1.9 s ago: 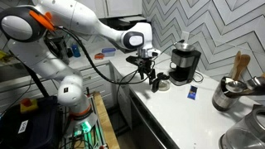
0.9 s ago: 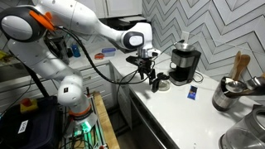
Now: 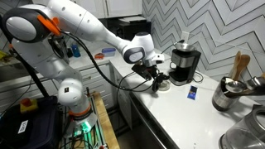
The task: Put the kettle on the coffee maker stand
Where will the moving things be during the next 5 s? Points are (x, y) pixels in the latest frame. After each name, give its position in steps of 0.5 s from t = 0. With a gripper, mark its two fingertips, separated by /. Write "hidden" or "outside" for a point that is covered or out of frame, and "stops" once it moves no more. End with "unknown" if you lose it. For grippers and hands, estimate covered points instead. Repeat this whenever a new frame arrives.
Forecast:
glass carafe with black handle: (162, 82) (162, 82) (162, 82) (162, 82) (163, 82) (164, 80) (165, 79) (165, 79) (166, 79) (166, 78) (168, 77)
gripper: (159, 86)/(151, 80) (158, 87)/(150, 82) (158, 88)/(150, 84) (156, 88)/(153, 86) (157, 88)/(154, 87) (158, 86)/(155, 85) (159, 84)/(156, 82) (159, 84)/(156, 82) (159, 84)/(156, 83) (160, 83)/(157, 81) (162, 82)/(159, 80)

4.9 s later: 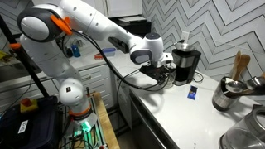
glass carafe with black handle: (167, 77) (170, 76) (173, 76) (174, 75) (176, 74) (177, 74) (177, 74) (178, 74) stops
gripper: (162, 82)/(158, 80) (164, 81)/(161, 79) (166, 80)/(163, 79) (168, 79)/(165, 78) (169, 79)/(166, 77) (170, 79)/(167, 78) (171, 79)/(167, 78) (171, 80)/(168, 79) (172, 81)/(169, 79) (173, 81)/(169, 79) (174, 80)/(171, 78)

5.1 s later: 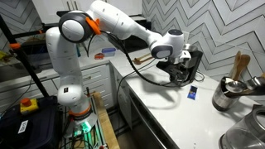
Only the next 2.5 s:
gripper: (175, 80)/(171, 78) (176, 79)/(172, 78) (176, 79)/(173, 77) (175, 85)/(167, 80) (176, 83)/(166, 78) (175, 71)/(164, 67)

